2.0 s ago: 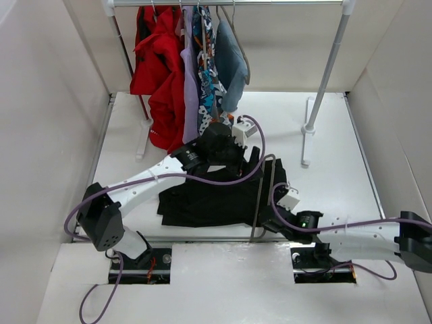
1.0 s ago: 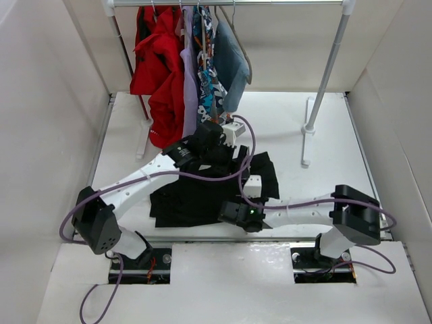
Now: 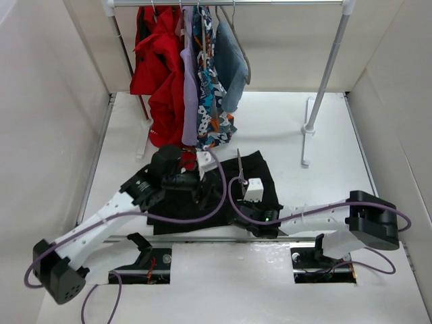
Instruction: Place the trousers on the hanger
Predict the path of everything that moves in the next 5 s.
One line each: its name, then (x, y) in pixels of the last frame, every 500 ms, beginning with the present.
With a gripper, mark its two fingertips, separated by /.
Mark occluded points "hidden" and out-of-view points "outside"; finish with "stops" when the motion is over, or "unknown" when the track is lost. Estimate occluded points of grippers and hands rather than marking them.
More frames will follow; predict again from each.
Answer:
black trousers: (213, 194) (209, 200) (209, 200) (209, 200) (214, 198) (217, 196) (218, 196) (220, 197) (220, 200) stops
grey clothes hanger: (242, 189) (240, 189) (240, 189) (240, 190) (242, 190) (244, 190) (246, 188) (251, 188) (255, 192) (254, 195) (254, 197)
left gripper: (217, 188)/(204, 206) (228, 165)/(219, 181) (231, 166)/(225, 178) (234, 177)/(230, 182) (230, 179)/(227, 184) (228, 181)/(225, 185) (231, 178)/(228, 182) (237, 175)/(234, 179) (238, 178)/(235, 182) (238, 182)/(235, 186) (238, 183)/(236, 186)
right gripper: (239, 199)/(244, 198) (238, 200)/(244, 198) (238, 200)/(243, 198) (237, 199)/(242, 198) (239, 192)/(245, 182) (253, 187)/(257, 169) (274, 187)/(274, 164) (275, 190)/(274, 169) (269, 196)/(269, 177) (260, 193)/(260, 179) (266, 186)/(266, 173)

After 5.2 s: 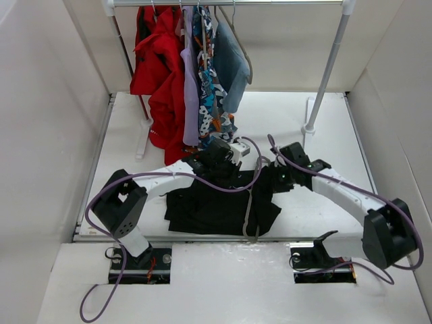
left gripper: (238, 183)/(236, 186) (238, 178)/(236, 181) (239, 178)/(237, 181) (241, 177)/(238, 181) (243, 176)/(241, 179) (244, 175)/(242, 178) (244, 176)/(241, 180) (244, 177)/(241, 180) (250, 176)/(247, 180) (254, 177)/(251, 180) (255, 175)/(252, 179)
right gripper: (271, 186)/(270, 173) (260, 205)/(259, 191) (264, 200)/(263, 184) (270, 209)/(271, 192) (265, 217)/(267, 200) (262, 215)/(264, 200) (272, 195)/(276, 177) (269, 184)/(271, 172) (264, 184)/(265, 176) (264, 189)/(266, 177) (265, 198)/(268, 179)

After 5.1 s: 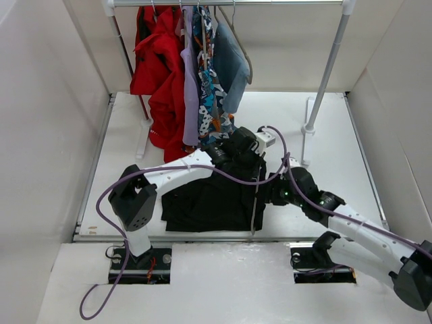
grey clothes hanger: (257, 192) (258, 190) (259, 188) (261, 187) (265, 183) (268, 180) stops
left gripper: (255, 175)/(252, 178) (255, 172)/(252, 176) (255, 171)/(253, 175) (255, 172)/(251, 176) (251, 177)/(241, 187) (253, 179)/(241, 191) (262, 179)/(257, 187) (265, 184)/(260, 191) (264, 187)/(259, 194) (267, 185)/(263, 192) (268, 181)/(265, 187)
right gripper: (265, 200)/(269, 179) (263, 199)/(264, 184) (261, 195)/(262, 183) (262, 191)/(263, 180) (267, 185)/(267, 178) (270, 181)/(270, 177) stops

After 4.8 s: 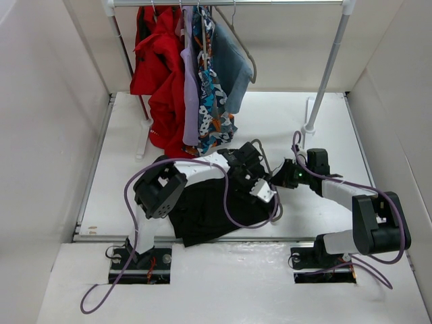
black trousers: (220, 199) (221, 200) (226, 203) (248, 189) (267, 165) (278, 142) (280, 166) (283, 190) (280, 187) (277, 184) (277, 185)
grey clothes hanger: (269, 180) (269, 178) (268, 174) (268, 160) (280, 137) (287, 111) (288, 135) (290, 159) (289, 161) (288, 162) (289, 165)
left gripper: (268, 182)/(265, 188) (269, 178)/(266, 184) (267, 172)/(265, 177) (256, 164)/(254, 176) (232, 162)/(229, 192) (214, 156)/(214, 198) (240, 151)/(235, 186) (267, 147)/(256, 174) (266, 146)/(257, 166) (265, 144)/(258, 157) (264, 143)/(254, 162)
right gripper: (270, 182)/(271, 179) (271, 181)/(272, 178) (273, 175)/(273, 171) (273, 160)/(274, 155) (285, 140)/(285, 135) (291, 119)/(290, 113) (292, 141)/(291, 136) (294, 164)/(293, 159) (293, 167)/(293, 163) (293, 170)/(292, 165) (294, 172)/(293, 167)

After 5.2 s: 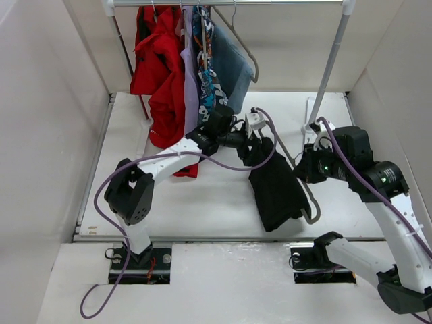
black trousers: (277, 185) (276, 192) (267, 202) (272, 198) (274, 198) (275, 198) (275, 198) (273, 196) (272, 198) (283, 163) (300, 116)
grey clothes hanger: (290, 165) (287, 173) (282, 180) (281, 175) (283, 173) (284, 173) (283, 174) (281, 170) (281, 171) (295, 137) (313, 90)
left gripper: (263, 143)/(252, 163) (246, 127)/(246, 169) (273, 131)/(251, 173) (264, 151)/(256, 162) (264, 151)/(257, 162) (264, 150)/(258, 161) (263, 151)/(256, 162) (261, 148)/(255, 159) (262, 144)/(255, 156) (238, 108)/(246, 154) (197, 110)/(232, 152)
right gripper: (294, 173)/(294, 168) (291, 176)/(292, 172) (284, 182)/(286, 177) (283, 178)/(285, 174) (294, 174)/(279, 160) (280, 154)/(278, 145) (277, 158)/(284, 145) (298, 189)/(290, 175) (289, 181)/(290, 175) (299, 145)/(301, 140) (319, 100)/(319, 93)

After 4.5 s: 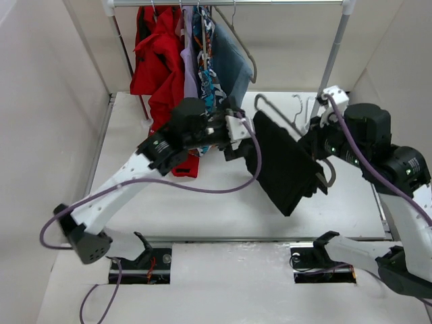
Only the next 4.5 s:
black trousers: (283, 162) (300, 115) (292, 73) (300, 55) (300, 53) (302, 60) (315, 85) (320, 99) (318, 87) (318, 91)
grey clothes hanger: (296, 136) (314, 89) (311, 48) (322, 35) (322, 32) (325, 38) (334, 54) (339, 65) stops
white and silver clothes rack: (228, 74) (228, 74) (228, 74) (228, 74) (228, 74) (229, 76) (235, 82) (238, 86) stops
left gripper: (238, 107)/(246, 154) (196, 110)/(232, 152) (188, 116)/(225, 156) (183, 116)/(219, 154) (181, 116)/(218, 153) (181, 118)/(216, 155) (179, 127)/(213, 162) (178, 133)/(211, 167) (173, 134)/(212, 168) (171, 138)/(210, 171)
right gripper: (300, 144)/(301, 139) (320, 99)/(320, 92) (314, 58)/(315, 51) (323, 46)/(324, 38) (320, 43)/(321, 35) (322, 56)/(323, 45) (333, 82)/(337, 65) (340, 97)/(346, 74) (335, 109)/(340, 89) (340, 153)/(339, 132)

